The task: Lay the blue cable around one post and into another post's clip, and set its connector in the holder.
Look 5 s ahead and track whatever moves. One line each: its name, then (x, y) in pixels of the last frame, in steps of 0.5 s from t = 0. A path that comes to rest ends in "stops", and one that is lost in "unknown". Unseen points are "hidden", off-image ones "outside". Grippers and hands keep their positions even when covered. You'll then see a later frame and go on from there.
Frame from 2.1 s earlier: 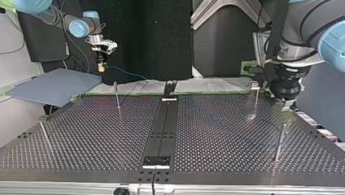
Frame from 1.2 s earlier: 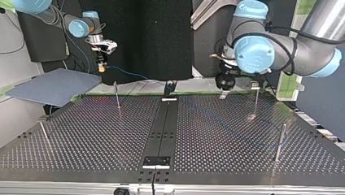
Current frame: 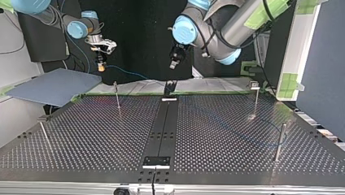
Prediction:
robot's left gripper: (173, 63) (169, 47) (164, 53) (162, 54) (154, 56) (147, 60) (145, 65) (141, 70) (141, 68) (142, 70) (141, 73)
robot's right gripper: (103, 67) (106, 70) (107, 70) stops

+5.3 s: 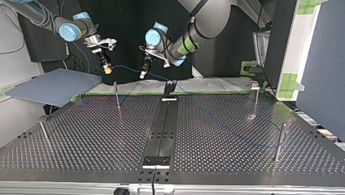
blue cable: (209, 112) (209, 112) (209, 112) (209, 112) (207, 112) (205, 112) (203, 112) stops
robot's left gripper: (142, 76) (141, 75) (141, 76) (138, 75) (134, 75) (128, 76) (126, 77) (125, 75) (125, 76) (124, 77) (123, 79)
robot's right gripper: (109, 69) (108, 69) (107, 69) (107, 69) (102, 70) (97, 72) (95, 74) (93, 75) (94, 74) (95, 77) (92, 78)

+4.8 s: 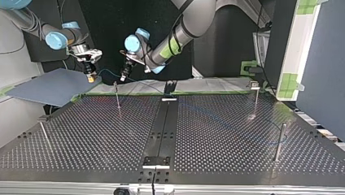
blue cable: (202, 111) (201, 111) (201, 111) (201, 111) (201, 111) (202, 109) (206, 105) (209, 100) stops
robot's left gripper: (122, 80) (122, 80) (122, 84) (125, 84) (125, 86) (127, 84) (129, 88) (128, 87) (126, 84) (122, 91) (130, 88)
robot's right gripper: (93, 78) (89, 78) (87, 79) (86, 79) (87, 79) (85, 79) stops

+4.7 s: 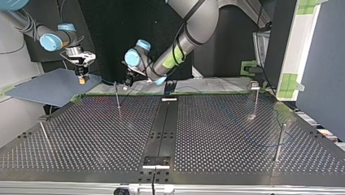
blue cable: (210, 98) (210, 99) (209, 99) (208, 103) (206, 106) (204, 108) (200, 111) (201, 109) (203, 105) (205, 103) (205, 102)
robot's left gripper: (126, 88) (130, 88) (130, 92) (133, 96) (135, 100) (134, 101) (137, 102) (137, 100) (135, 99) (137, 93) (132, 86)
robot's right gripper: (84, 79) (82, 79) (80, 81) (80, 82) (79, 84) (75, 89) (68, 91) (69, 91) (72, 91) stops

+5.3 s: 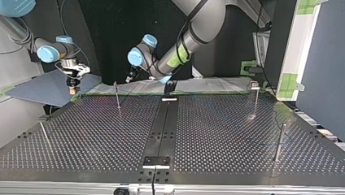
robot's left gripper: (130, 79) (124, 80) (122, 79) (125, 79) (130, 87) (134, 87) (137, 83) (141, 79) (148, 74) (156, 66) (165, 58)
robot's right gripper: (75, 90) (75, 90) (76, 90) (76, 90) (76, 90) (78, 91) (80, 91) (80, 91) (81, 91) stops

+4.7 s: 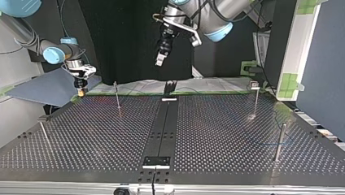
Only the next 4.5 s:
blue cable: (208, 99) (208, 99) (209, 99) (209, 99) (209, 98) (207, 98) (204, 102) (196, 108) (186, 111) (183, 109)
robot's left gripper: (160, 62) (169, 56) (176, 48) (184, 41) stops
robot's right gripper: (83, 92) (84, 92) (86, 92) (87, 93) (88, 96) (86, 100) (92, 105) (83, 109) (64, 114) (54, 110)

